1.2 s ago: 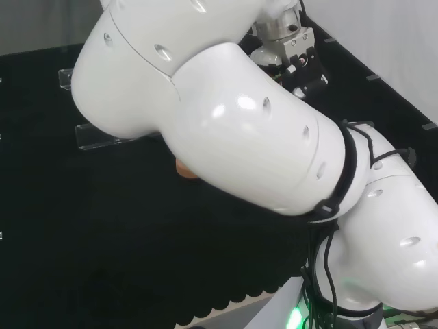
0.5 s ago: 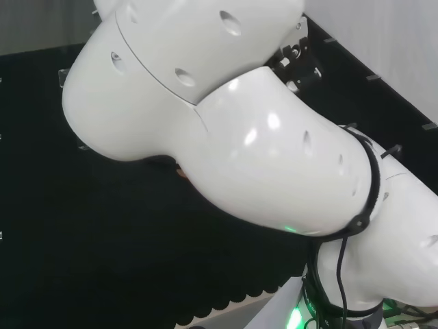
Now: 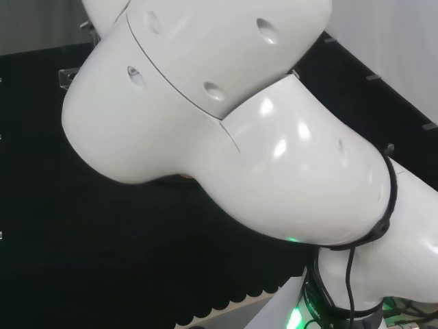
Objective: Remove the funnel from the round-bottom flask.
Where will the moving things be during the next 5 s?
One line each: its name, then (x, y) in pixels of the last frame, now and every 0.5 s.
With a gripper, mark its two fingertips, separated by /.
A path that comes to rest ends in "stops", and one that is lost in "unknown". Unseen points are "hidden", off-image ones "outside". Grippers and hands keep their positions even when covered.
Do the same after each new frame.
black two-finger gripper: (279, 106)/(250, 103) (259, 110)/(230, 102) (239, 114)/(211, 100) (222, 116)/(194, 99) (217, 115)/(192, 98) (213, 114)/(189, 96) (209, 117)/(185, 99) (204, 120)/(180, 102) (201, 123)/(178, 105) (198, 125)/(177, 108) (193, 122)/(183, 114)

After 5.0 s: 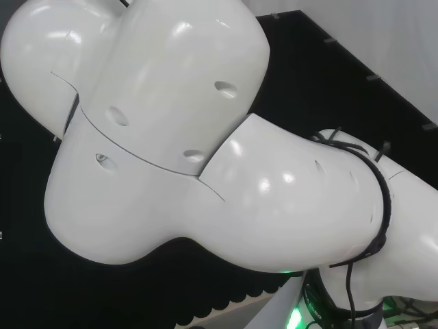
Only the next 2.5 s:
black two-finger gripper: (193, 122)/(183, 114) (193, 112)/(183, 104) (193, 103)/(183, 95) (193, 89)/(183, 81) (193, 72)/(183, 64) (198, 55)/(189, 47)

